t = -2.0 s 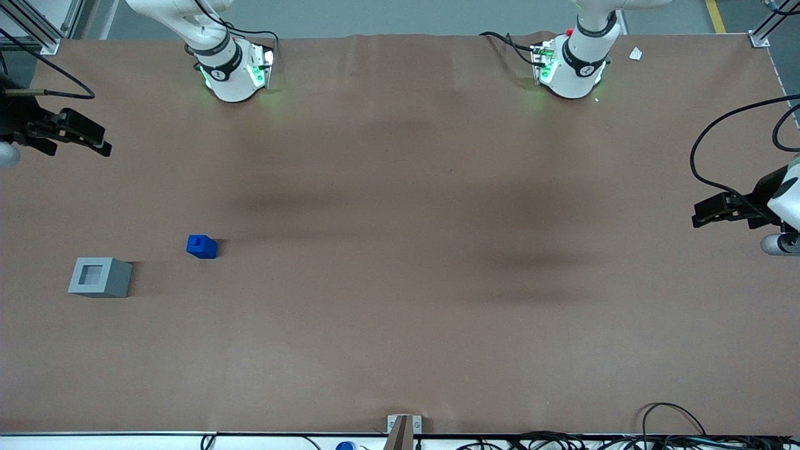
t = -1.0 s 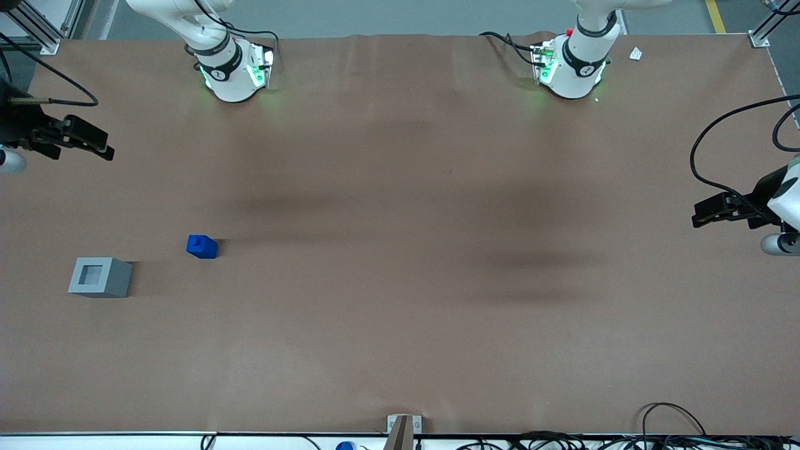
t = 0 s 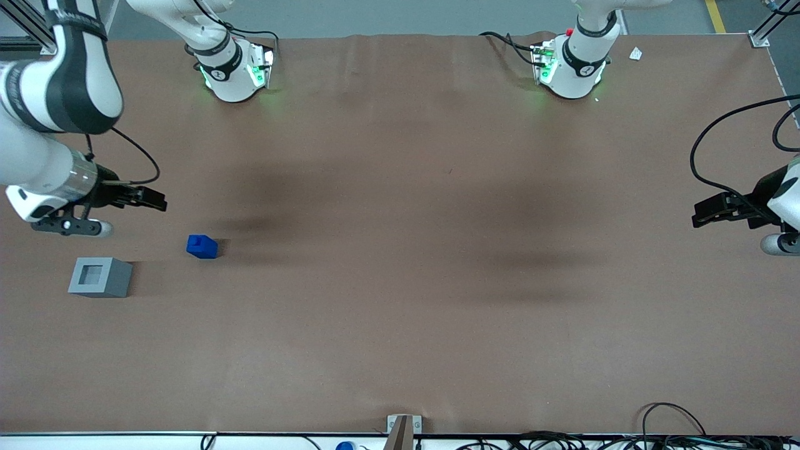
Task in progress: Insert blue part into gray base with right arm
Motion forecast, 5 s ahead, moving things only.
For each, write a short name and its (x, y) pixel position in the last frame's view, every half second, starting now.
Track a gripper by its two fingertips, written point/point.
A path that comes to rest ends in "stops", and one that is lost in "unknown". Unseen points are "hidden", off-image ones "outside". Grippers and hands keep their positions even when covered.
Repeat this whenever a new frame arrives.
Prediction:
blue part: (202, 246) (202, 246) (202, 246) (202, 246) (202, 246) (182, 247) (134, 247) (102, 255) (86, 262) (80, 266) (78, 269)
gripper: (127, 205)/(165, 208) (166, 236)/(199, 236) (177, 242)/(207, 242) (183, 244)/(210, 244) (189, 245)/(208, 245) (183, 243)/(201, 244) (120, 242)/(138, 245) (90, 250)/(108, 253) (72, 261)/(92, 262) (66, 264)/(86, 265) (63, 269)/(82, 269)

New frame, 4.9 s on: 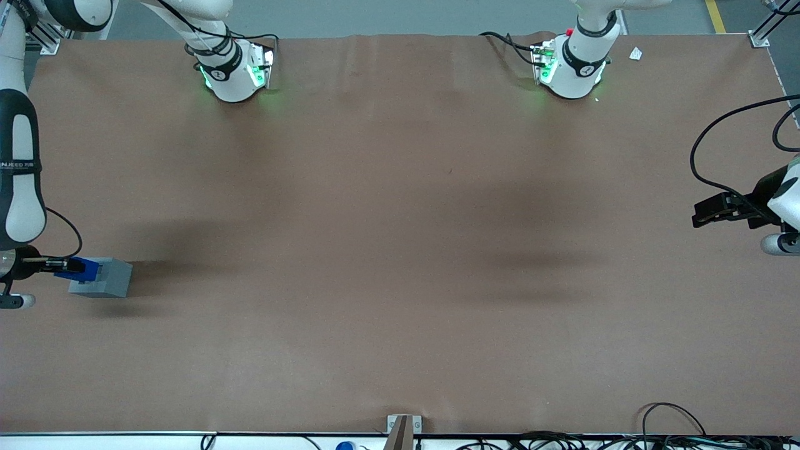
gripper: (63, 268)/(83, 268) (64, 270)/(83, 270) (65, 270)/(84, 270) (66, 270)/(86, 270) (67, 270)/(86, 270) (66, 271)/(85, 271) (70, 271)/(89, 272) (59, 271)/(94, 271) (52, 254)/(89, 252) (43, 216)/(86, 215) (48, 172)/(98, 173)

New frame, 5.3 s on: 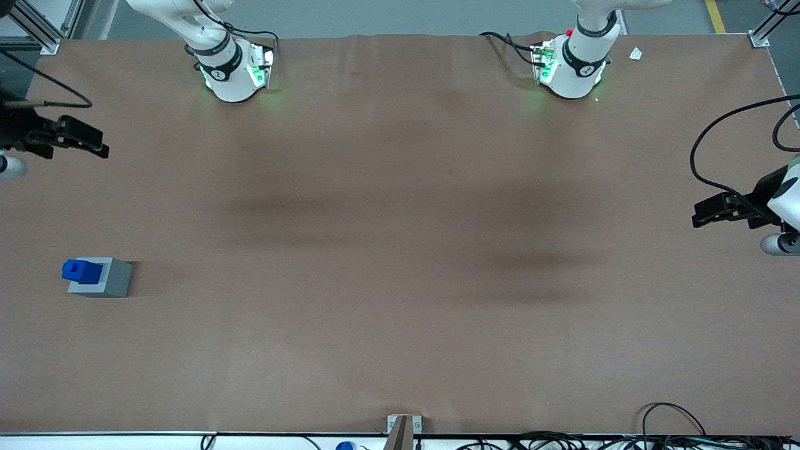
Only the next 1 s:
gripper: (55, 153)/(106, 152) (69, 133)/(118, 131) (52, 130)/(104, 127)

